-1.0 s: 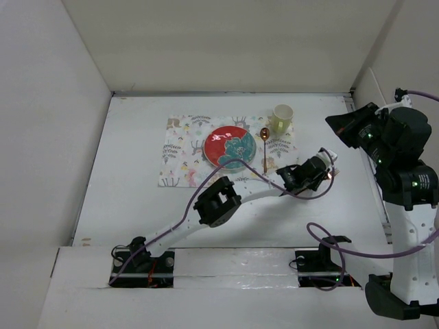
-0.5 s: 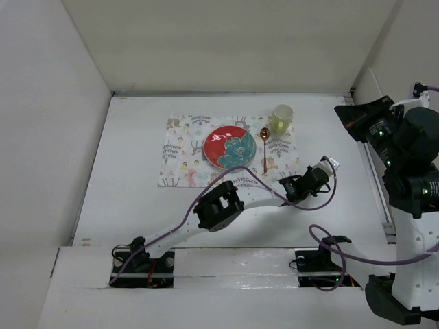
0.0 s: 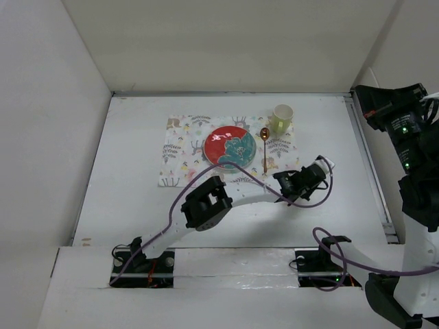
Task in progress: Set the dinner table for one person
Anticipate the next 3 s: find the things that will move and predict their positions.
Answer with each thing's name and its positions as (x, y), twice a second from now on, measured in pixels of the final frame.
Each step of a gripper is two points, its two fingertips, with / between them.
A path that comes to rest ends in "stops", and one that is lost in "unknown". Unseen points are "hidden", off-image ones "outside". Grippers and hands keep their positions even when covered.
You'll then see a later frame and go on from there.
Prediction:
copper fork: hidden (232, 128) (184, 151) (189, 146) (189, 153) stops
robot's left gripper: (308, 188)/(309, 189) (210, 120)/(211, 120) (183, 151)/(185, 151) (189, 146)/(190, 146) (186, 151)/(192, 150) (171, 107)/(185, 103) (121, 104)/(136, 94)
robot's right gripper: (357, 84)/(357, 84) (305, 94)/(305, 94) (274, 128)/(274, 128) (271, 134)/(271, 134) (270, 134)/(271, 134) (276, 105)/(286, 110) (336, 78)/(348, 88)

